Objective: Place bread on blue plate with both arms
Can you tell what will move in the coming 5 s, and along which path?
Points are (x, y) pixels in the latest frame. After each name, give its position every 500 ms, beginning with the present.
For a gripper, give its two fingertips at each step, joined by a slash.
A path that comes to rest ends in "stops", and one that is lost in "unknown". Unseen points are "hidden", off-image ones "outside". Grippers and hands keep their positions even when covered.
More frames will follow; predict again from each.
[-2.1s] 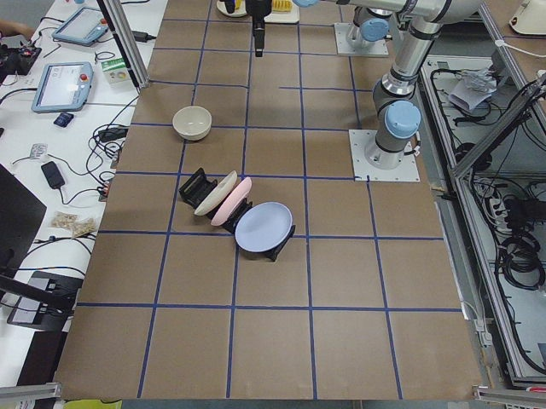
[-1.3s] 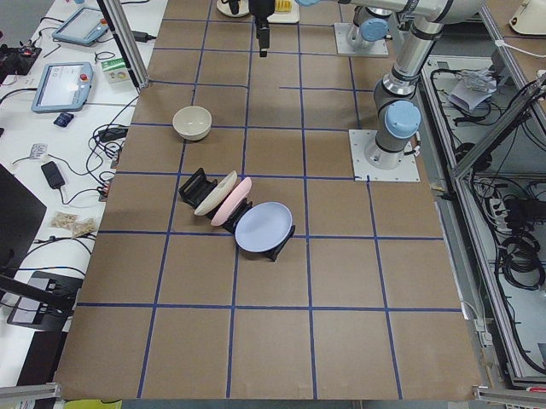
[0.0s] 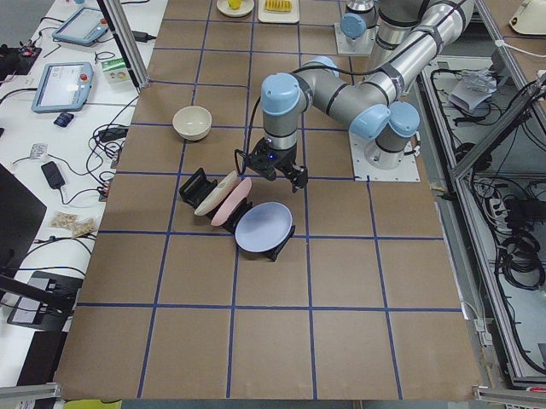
robot's left gripper: (293, 188)/(269, 173) (291, 220)/(269, 204) (288, 236)/(268, 220) (292, 243)/(274, 229) (293, 250)/(276, 237) (288, 247)/(280, 241) (283, 244)/(283, 244) (279, 244)/(279, 244) (284, 233)/(284, 233) (288, 228)/(288, 228) (285, 244)/(276, 236)
robot's right gripper: outside outside outside (268, 5)/outside (271, 8)/outside (272, 12)/(273, 3) (274, 12)/(274, 8) (275, 3)/(275, 1) outside outside (262, 1)/(262, 0)

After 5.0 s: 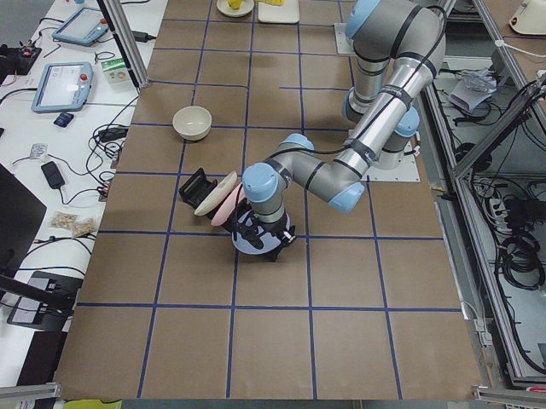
blue plate: (261, 232) (262, 231) (262, 230) (264, 229) (265, 223) (262, 178) (258, 134) (255, 91) (254, 82) stops
yellow ridged bread: (270, 0) (270, 1) (270, 1) (270, 1) (270, 1) (269, 4) (268, 6) (268, 9) (267, 16) (265, 31) (261, 49)
robot's left gripper: (285, 244)/(276, 236) (285, 248)/(276, 241) (283, 248)/(281, 246) (283, 247)/(283, 247) (284, 239)/(284, 239) (301, 200)/(301, 200) (286, 141)/(286, 141) (258, 110)/(258, 110) (254, 94)/(254, 94) (259, 97)/(258, 95) (246, 95)/(244, 77)
robot's right gripper: (262, 1)/(262, 0) (263, 3)/(263, 2) (263, 3)/(263, 2) (263, 4)/(263, 2) (263, 4)/(263, 3) (263, 6)/(263, 5) (262, 11)/(262, 10) (261, 12)/(262, 11) (261, 19)/(262, 18) (259, 35)/(260, 34) (253, 57)/(254, 56)

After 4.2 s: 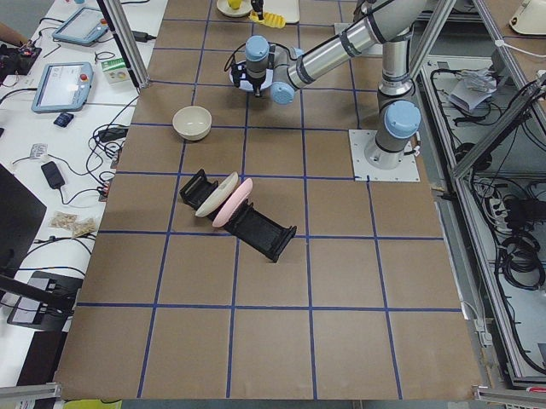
yellow ridged bread: (267, 19) (263, 37) (260, 55) (256, 73) (256, 79) (255, 84) stops
robot's left gripper: (256, 93)/(256, 93) (257, 100)/(255, 91) (243, 89)/(241, 70) (245, 75)/(248, 57) (255, 71)/(257, 53) (253, 68)/(254, 50) (247, 65)/(248, 47) stops
robot's right gripper: (261, 23)/(262, 22) (257, 42)/(257, 41) (251, 64)/(252, 63) (250, 78)/(250, 77) (253, 83)/(254, 80) (253, 84)/(254, 74) (249, 72)/(252, 61) (248, 33)/(253, 23) (251, 13)/(257, 3) (252, 5)/outside outside

